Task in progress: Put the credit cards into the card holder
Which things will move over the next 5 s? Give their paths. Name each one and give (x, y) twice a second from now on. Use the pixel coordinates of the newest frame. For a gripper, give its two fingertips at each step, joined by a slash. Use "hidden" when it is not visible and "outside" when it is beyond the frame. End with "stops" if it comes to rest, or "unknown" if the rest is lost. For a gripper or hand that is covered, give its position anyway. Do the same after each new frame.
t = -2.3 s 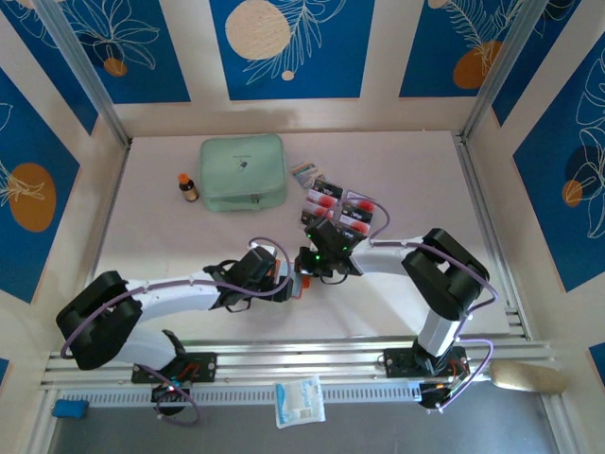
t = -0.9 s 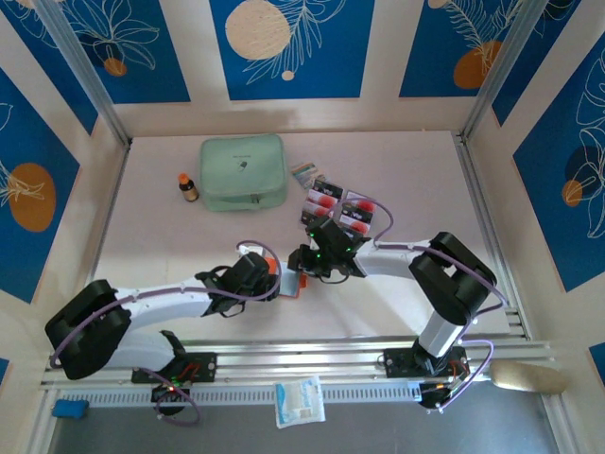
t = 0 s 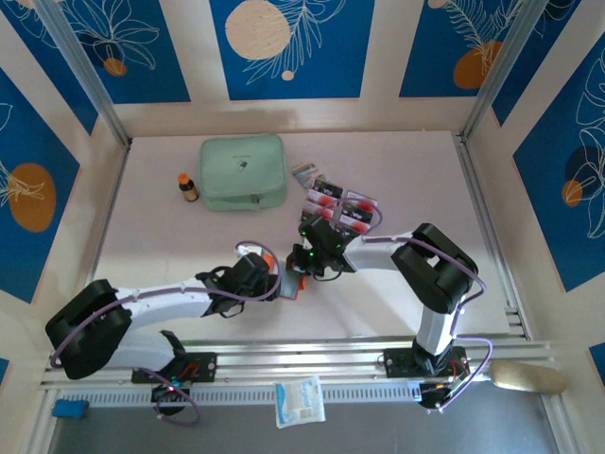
robot's left gripper: (244, 278)/(273, 281) (244, 281)/(268, 284) (241, 280)/(265, 281) (235, 278)/(263, 278) (231, 260)/(265, 261) (246, 255)/(279, 258) (269, 255)/(301, 258) (272, 253)/(303, 256) (262, 271)/(293, 274) stops
robot's right gripper: (289, 267)/(289, 268) (284, 262)/(292, 265) (281, 264)/(293, 268) (285, 262)/(297, 266) (292, 276)/(305, 278) (308, 273)/(309, 273) (317, 269)/(318, 269) (314, 266)/(315, 266) (314, 268)/(315, 268) (316, 265)/(321, 265) (301, 260)/(303, 261)

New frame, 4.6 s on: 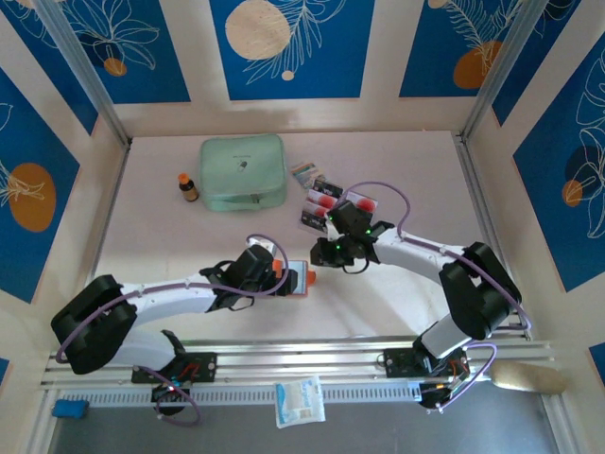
robot's left gripper: (261, 272)/(291, 276) (261, 273)/(291, 277) (257, 275)/(287, 279) (255, 275)/(286, 277) (256, 275)/(277, 277) (257, 275)/(277, 276) (255, 275)/(278, 276) (233, 254)/(265, 248) (211, 210)/(236, 186) (204, 183)/(225, 154) (234, 184)/(254, 155)
robot's right gripper: (314, 261)/(318, 261) (301, 263)/(303, 263) (304, 267)/(304, 267) (298, 267)/(298, 267) (296, 265)/(301, 266) (294, 260)/(299, 261) (286, 261)/(292, 263) (272, 259)/(283, 262) (263, 263)/(275, 267) (267, 271)/(278, 274) (266, 269)/(278, 273)

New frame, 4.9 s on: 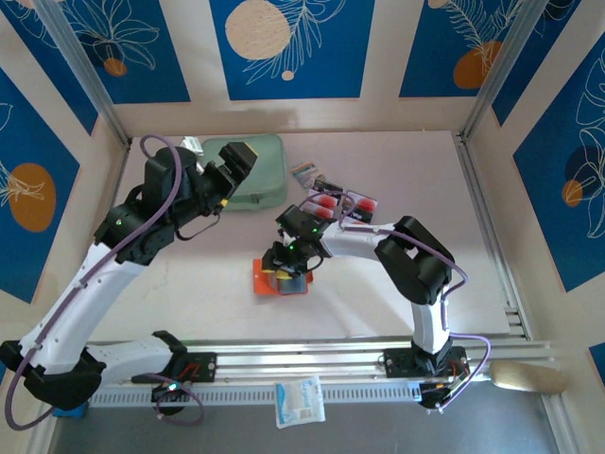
robot's left gripper: (231, 183)/(251, 154) (242, 184)/(262, 155) (229, 201)/(252, 176) (234, 230)/(264, 217) (237, 240)/(268, 234) (261, 253)/(288, 249) (266, 265)/(289, 262) (257, 271)/(282, 270) (252, 274)/(279, 276) (253, 274)/(278, 276) (254, 274)/(269, 276)
robot's right gripper: (267, 270)/(279, 274) (271, 263)/(282, 268) (280, 251)/(291, 256) (302, 251)/(314, 256) (298, 261)/(304, 263) (301, 260)/(305, 261) (298, 263)/(300, 263) (292, 263)/(293, 264) (286, 264)/(287, 264) (285, 264)/(286, 264) (286, 258)/(290, 260)

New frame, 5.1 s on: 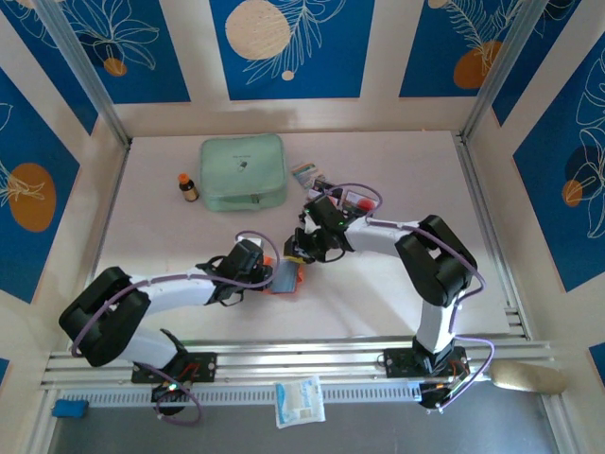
robot's left gripper: (254, 274)/(268, 276) (255, 274)/(268, 275) (254, 272)/(276, 274) (242, 264)/(268, 265) (237, 269)/(264, 271) (233, 278)/(260, 280) (232, 277)/(260, 278) (235, 275)/(264, 274) stops
robot's right gripper: (286, 255)/(291, 257) (285, 258)/(293, 261) (281, 261)/(289, 265) (263, 254)/(277, 261) (258, 257)/(272, 264) (261, 258)/(275, 265) (273, 251)/(292, 260) (294, 230)/(314, 246) (302, 199)/(323, 221) (312, 191)/(331, 215) (315, 184)/(333, 208)

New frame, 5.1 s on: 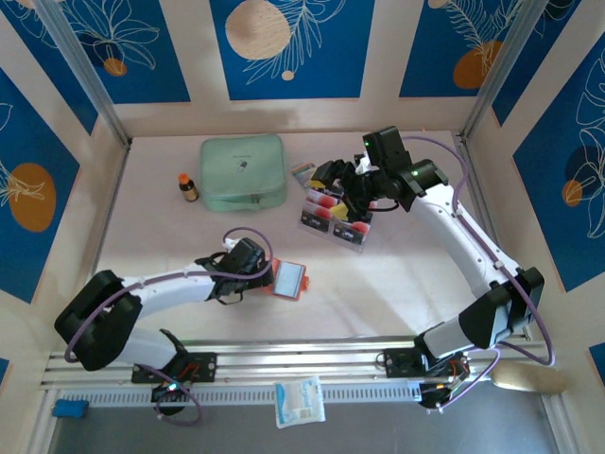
robot's left gripper: (238, 278)/(266, 273) (238, 277)/(266, 273) (246, 268)/(273, 263) (247, 267)/(274, 263) (247, 266)/(275, 263) (245, 268)/(273, 266) stops
robot's right gripper: (314, 185)/(332, 209) (317, 191)/(338, 212) (309, 250)/(328, 258) (303, 276)/(316, 279) (316, 273)/(316, 273) (319, 266)/(328, 269) (311, 220)/(324, 220) (312, 221)/(321, 218) stops

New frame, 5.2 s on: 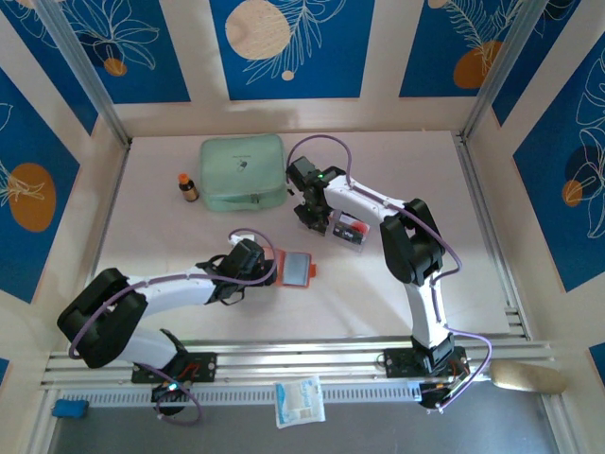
black credit card: (314, 222) (308, 222) (304, 224) (295, 237) (286, 250) (285, 254) (284, 259) (282, 263) (281, 266) stops
robot's left gripper: (242, 270)/(270, 269) (242, 268)/(270, 267) (242, 252)/(272, 255) (231, 265)/(260, 268) (229, 268)/(258, 272) (229, 269)/(258, 272) (229, 269)/(258, 272) (226, 269)/(256, 272) stops
robot's right gripper: (314, 218)/(316, 216) (312, 218)/(312, 217) (304, 212)/(305, 212) (300, 246)/(300, 246) (294, 247)/(294, 247) (293, 252)/(293, 252) (290, 256)/(290, 256) (289, 259)/(290, 259) (289, 262)/(289, 262) stops

